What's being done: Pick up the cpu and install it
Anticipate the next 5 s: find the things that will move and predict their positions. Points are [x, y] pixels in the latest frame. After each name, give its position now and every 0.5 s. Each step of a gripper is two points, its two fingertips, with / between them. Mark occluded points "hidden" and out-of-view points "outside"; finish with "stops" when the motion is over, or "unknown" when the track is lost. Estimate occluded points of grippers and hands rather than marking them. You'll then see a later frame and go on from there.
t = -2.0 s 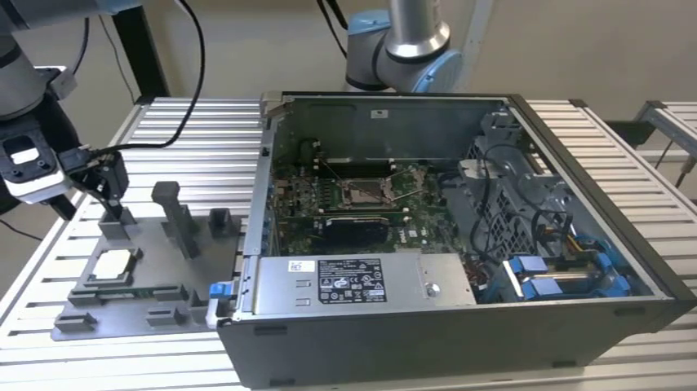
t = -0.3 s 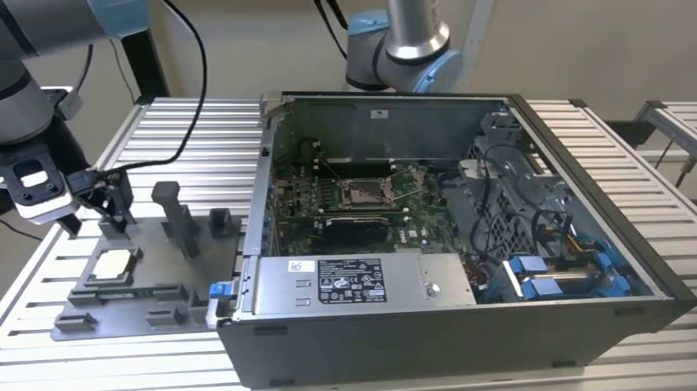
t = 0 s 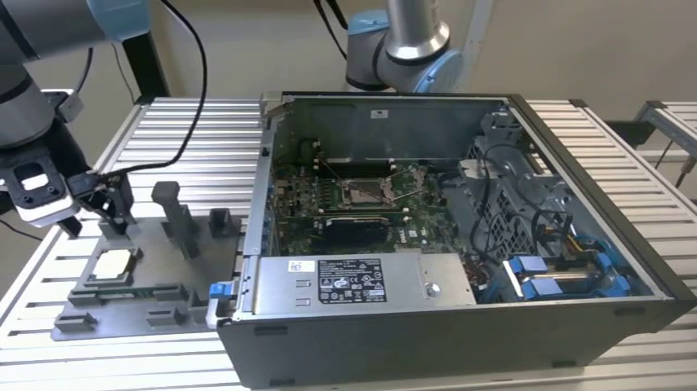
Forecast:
gripper: [127, 226]/[59, 230] [128, 230]/[60, 233] [129, 234]/[62, 237] [130, 237]/[63, 240] [131, 240]/[64, 243] [131, 242]/[65, 246] [132, 246]/[67, 249] [133, 248]/[68, 252] [134, 251]/[69, 254] [134, 254]/[70, 257] [134, 257]/[70, 260]

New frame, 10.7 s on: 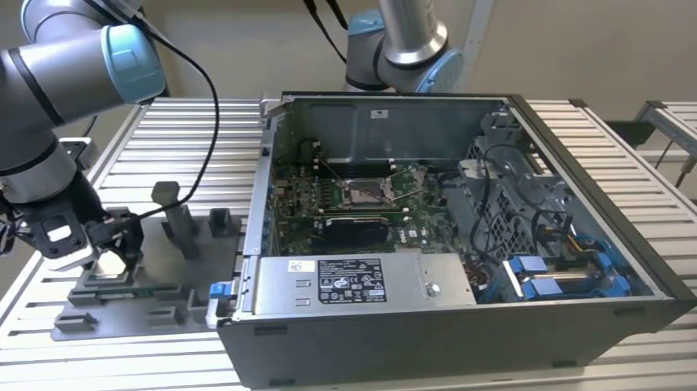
silver square CPU: [112, 264] [112, 264] [112, 264] [112, 264] [112, 264] [111, 264] [111, 264] [109, 261] [106, 257] [102, 253] [96, 245]
gripper: [136, 261]/[72, 264] [136, 261]/[73, 264] [136, 261]/[73, 264] [136, 261]/[73, 264] [109, 267]/[109, 267] [109, 267]/[109, 267] [109, 267]/[109, 267] [109, 267]/[109, 267] [106, 262]/[106, 262] [101, 256]/[101, 256] [96, 249]/[96, 249]

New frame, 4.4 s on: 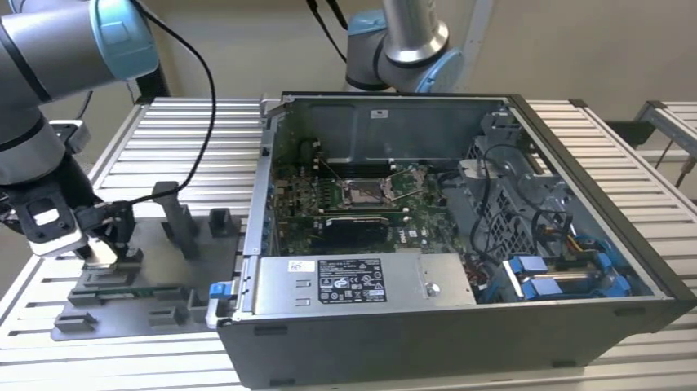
silver square CPU: [103, 254] [98, 248] [91, 238] [84, 229] [78, 222] [73, 215] [66, 207] [63, 203] [60, 200] [58, 197] [56, 195]
gripper: [102, 257]/[102, 257] [97, 250]/[97, 250] [92, 242]/[92, 242] [86, 233]/[86, 233] [81, 225]/[81, 225] [75, 217]/[75, 217] [70, 208]/[70, 208] [65, 201]/[65, 201] stops

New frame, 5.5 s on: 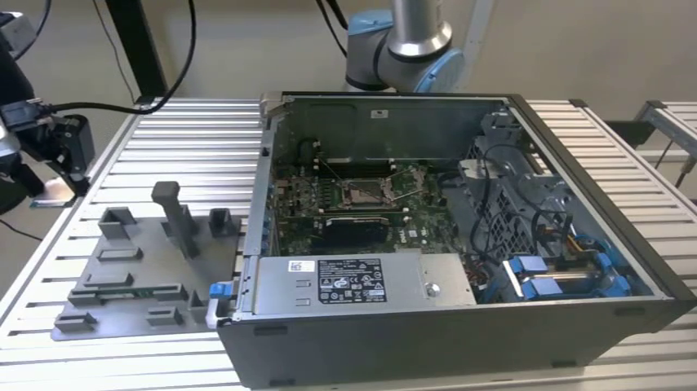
silver square CPU: [54, 192] [47, 182] [40, 172] [33, 162] [26, 152] [24, 149] [29, 149] [45, 149] [64, 149] [84, 149] [105, 149]
gripper: [60, 193]/[60, 193] [54, 185]/[54, 185] [49, 175]/[49, 175] [41, 163]/[41, 163] [33, 151]/[33, 151] [30, 148]/[30, 148] [34, 148]/[34, 148] [49, 148]/[49, 148] [68, 148]/[68, 148] [88, 149]/[88, 149] [109, 149]/[109, 149]

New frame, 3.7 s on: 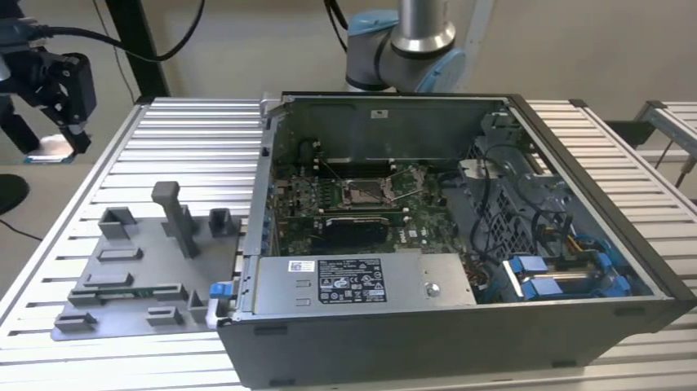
silver square CPU: [51, 149] [72, 149] [92, 149] [113, 149] [133, 149] [153, 150] [172, 150] [189, 150] [209, 150] [228, 150] [242, 150]
gripper: [56, 148]/[56, 148] [76, 148]/[76, 148] [96, 149]/[96, 149] [117, 149]/[117, 149] [136, 149]/[136, 149] [156, 149]/[156, 149] [175, 150]/[175, 150] [193, 150]/[193, 150] [211, 150]/[211, 150] [228, 150]/[228, 150] [244, 150]/[244, 150]

